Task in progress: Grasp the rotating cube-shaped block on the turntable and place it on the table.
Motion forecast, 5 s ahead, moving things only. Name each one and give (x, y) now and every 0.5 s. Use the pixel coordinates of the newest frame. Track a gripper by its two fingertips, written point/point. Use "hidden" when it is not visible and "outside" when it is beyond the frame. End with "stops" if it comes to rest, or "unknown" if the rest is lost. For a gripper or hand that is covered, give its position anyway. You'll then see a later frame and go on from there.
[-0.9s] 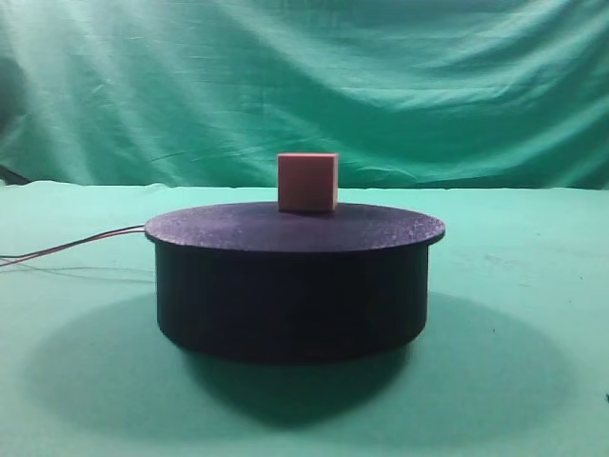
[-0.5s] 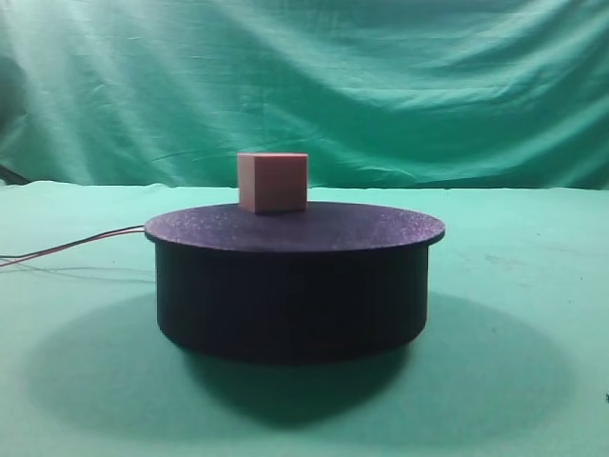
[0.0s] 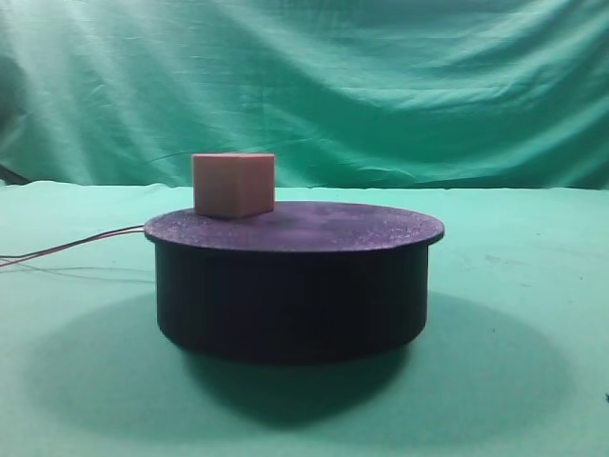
pink cube block: (234, 185) (216, 190) (236, 193) (287, 194) (338, 194) (373, 191) (374, 180) (490, 65) (547, 213) (579, 296) (579, 296)
black robot gripper: outside outside outside outside outside (320, 114)/(427, 145) (340, 189)/(404, 183) (458, 78)/(518, 71) (487, 184)/(573, 176) (503, 244)/(604, 235) outside

